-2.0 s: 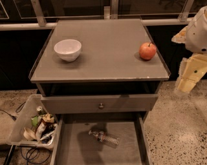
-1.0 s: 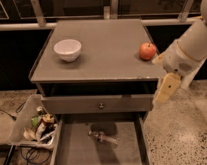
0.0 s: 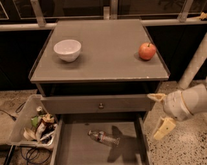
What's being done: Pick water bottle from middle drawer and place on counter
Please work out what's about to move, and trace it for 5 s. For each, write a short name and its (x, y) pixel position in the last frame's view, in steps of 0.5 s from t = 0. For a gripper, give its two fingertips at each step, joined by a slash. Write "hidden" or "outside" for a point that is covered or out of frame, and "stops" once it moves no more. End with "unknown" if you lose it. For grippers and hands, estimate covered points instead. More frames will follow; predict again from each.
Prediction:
robot gripper: (147, 96)/(155, 139) (141, 104)/(145, 151) (137, 108)/(141, 153) (136, 108)/(140, 154) (126, 114)/(130, 157) (116, 120)/(118, 160) (110, 125)/(110, 164) (107, 130)/(106, 164) (107, 125)/(104, 160) (109, 122)/(105, 156) (110, 125)/(105, 158)

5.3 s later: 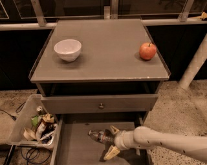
clear plastic water bottle: (104, 138) (104, 138) (104, 138) (104, 139) (102, 141) (102, 140) (104, 139) (108, 138) (111, 133) (112, 121) (112, 116)
robot gripper: (111, 126)/(105, 159) (109, 128)/(104, 160) (107, 129)/(103, 158) (106, 132)/(102, 154) (104, 136)/(101, 149) (104, 135)/(102, 146) (106, 133)/(106, 145) (110, 131)/(110, 144) (113, 126)/(114, 140) (115, 114)/(114, 128) (115, 109)/(114, 123)

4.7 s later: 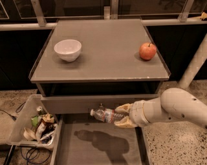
clear plastic water bottle: (113, 117) (112, 115) (112, 107) (114, 92) (122, 70) (122, 65) (119, 61) (115, 50) (114, 45) (114, 43) (116, 49)
robot gripper: (115, 110)/(114, 124) (115, 108)/(114, 122) (114, 99)/(114, 115) (117, 84)/(116, 101) (126, 62)/(125, 80) (126, 56)/(125, 74) (123, 53)/(122, 70) (120, 43)/(117, 58) (118, 38)/(115, 51) (118, 37)/(115, 49) (119, 42)/(116, 53)

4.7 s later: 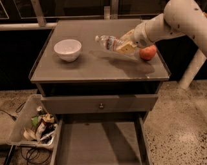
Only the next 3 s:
clear plastic water bottle: (116, 45) (115, 50) (114, 54) (111, 56) stops
robot gripper: (120, 39)/(116, 50) (119, 44)/(116, 54) (117, 47)/(114, 57) (115, 51)/(112, 60) (115, 50)/(111, 64) (117, 48)/(112, 68) (119, 46)/(112, 73)

